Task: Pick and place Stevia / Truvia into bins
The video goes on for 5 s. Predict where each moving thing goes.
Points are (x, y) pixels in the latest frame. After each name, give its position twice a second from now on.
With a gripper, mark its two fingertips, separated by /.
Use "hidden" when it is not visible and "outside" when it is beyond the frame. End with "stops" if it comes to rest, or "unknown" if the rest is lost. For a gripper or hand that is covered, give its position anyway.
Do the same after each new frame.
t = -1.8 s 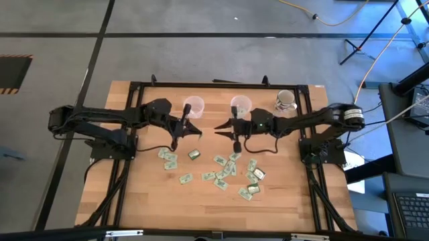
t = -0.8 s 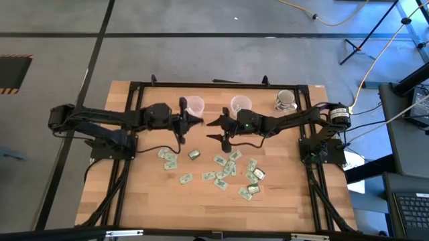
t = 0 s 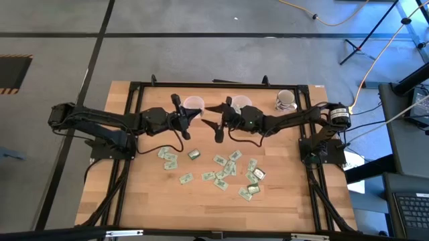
robot's left gripper: (201, 110)/(201, 110) (201, 109)/(201, 109) (201, 109)/(201, 109) (201, 109)/(201, 109) (192, 99)/(194, 103) (192, 127)/(193, 131) (188, 134)/(188, 137) (182, 135)/(183, 139) (164, 140)/(166, 142) (162, 143)/(164, 146) (162, 147)/(164, 149)
robot's right gripper: (201, 120)/(205, 109) (199, 117)/(203, 106) (200, 115)/(203, 108) (201, 113)/(202, 111) (206, 109)/(206, 108) (232, 97)/(232, 97) (238, 102)/(238, 102) (241, 105)/(242, 104) stops

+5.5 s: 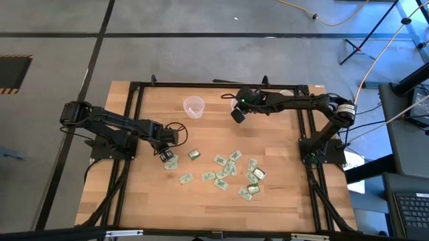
green sweetener packet: hidden hidden hidden hidden (202, 117) (207, 114) (209, 113) stops
robot's left gripper: (163, 149)/(164, 150) (164, 149)/(164, 149) (163, 144)/(163, 144) (186, 115)/(186, 115) (201, 111)/(201, 111) (207, 111)/(207, 111) (209, 109)/(209, 109) stops
robot's right gripper: (240, 105)/(242, 103) (239, 104)/(241, 102) (235, 99)/(237, 97) (217, 114)/(218, 111) (213, 126)/(214, 121) (211, 123)/(214, 116) (211, 117)/(214, 111) (211, 116)/(213, 110) (206, 117)/(209, 111) stops

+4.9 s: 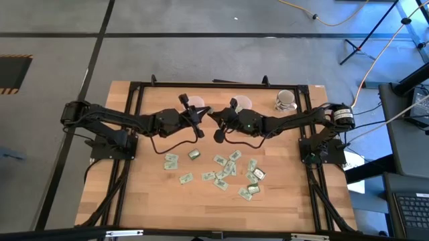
green sweetener packet: (210, 112) (214, 109) (223, 106) (233, 103) hidden hidden hidden hidden hidden hidden hidden
robot's left gripper: (209, 107)/(209, 107) (203, 104)/(204, 107) (190, 121)/(191, 124) (181, 133)/(182, 136) (172, 136)/(173, 140) (163, 140)/(165, 143) (165, 144)/(167, 147) (168, 147)/(169, 151) (168, 150)/(169, 153) (168, 151)/(168, 154) (167, 153)/(167, 158)
robot's right gripper: (207, 115)/(208, 114) (209, 114)/(209, 114) (227, 106)/(227, 106) (237, 105)/(237, 104) (240, 107)/(240, 107) stops

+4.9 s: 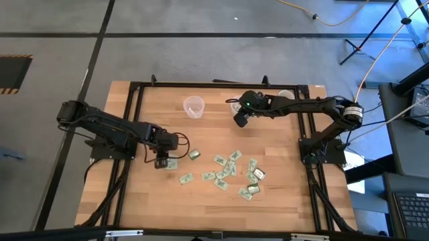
green sweetener packet: (172, 157) (172, 157) (172, 157) hidden hidden (199, 118) (203, 116) (206, 115) (207, 116) (208, 115) hidden
robot's left gripper: (167, 152)/(167, 157) (165, 154)/(165, 157) (166, 155)/(166, 156) (167, 153)/(167, 153) (178, 131)/(178, 131) (196, 115)/(196, 115) (197, 111)/(198, 112) (202, 111)/(203, 111) (202, 111)/(202, 111) (202, 111)/(203, 114) (196, 112)/(198, 118)
robot's right gripper: (240, 110)/(243, 107) (240, 110)/(243, 107) (240, 110)/(243, 107) (238, 106)/(241, 102) (222, 116)/(224, 111) (213, 125)/(214, 119) (209, 123)/(211, 117) (209, 122)/(210, 116) (209, 120)/(210, 119) (211, 118)/(211, 118) (218, 112)/(218, 112)

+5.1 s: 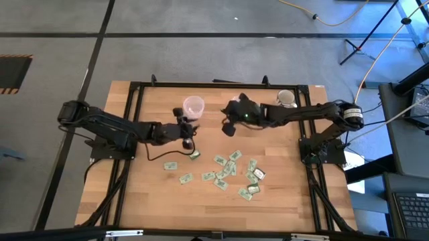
robot's left gripper: (198, 120)/(199, 125) (187, 141)/(187, 146) (175, 154)/(175, 159) (174, 157)/(173, 162) (176, 159)/(175, 164) (175, 160)/(175, 163) (175, 160)/(174, 166) (177, 164)/(175, 170) (175, 165)/(173, 169) (176, 164)/(176, 165) (184, 146)/(184, 146)
robot's right gripper: (222, 111)/(222, 111) (240, 107)/(240, 107) (241, 109)/(241, 109) (240, 109)/(241, 107) (239, 109)/(242, 107) (239, 109)/(242, 107) (239, 109)/(242, 107) (239, 109)/(242, 107) (239, 109)/(242, 107) (239, 110)/(242, 107) (229, 110)/(230, 107)

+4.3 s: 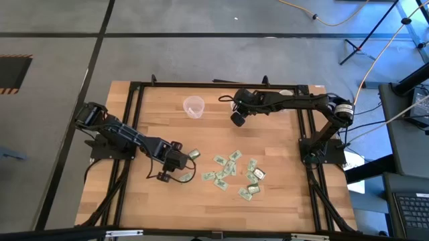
green sweetener packet: hidden hidden (198, 123) (204, 119) (206, 117) (206, 117) (206, 116) (206, 116) (205, 116) (204, 116) hidden
robot's left gripper: (175, 165)/(174, 167) (179, 157)/(179, 157) (194, 123)/(194, 123) (205, 116)/(205, 116) (204, 112)/(204, 112) (205, 114)/(205, 114) (205, 114)/(205, 114) (204, 114)/(205, 114) (205, 114)/(205, 114) (198, 108)/(200, 112) (196, 120)/(197, 124)
robot's right gripper: (239, 110)/(242, 107) (236, 109)/(239, 106) (212, 124)/(213, 120) (204, 124)/(205, 120) (203, 122)/(204, 119) (203, 121)/(204, 118) (203, 119)/(204, 115) (201, 117)/(202, 114) (202, 116)/(202, 115) (207, 118)/(207, 118) (233, 104)/(233, 104)

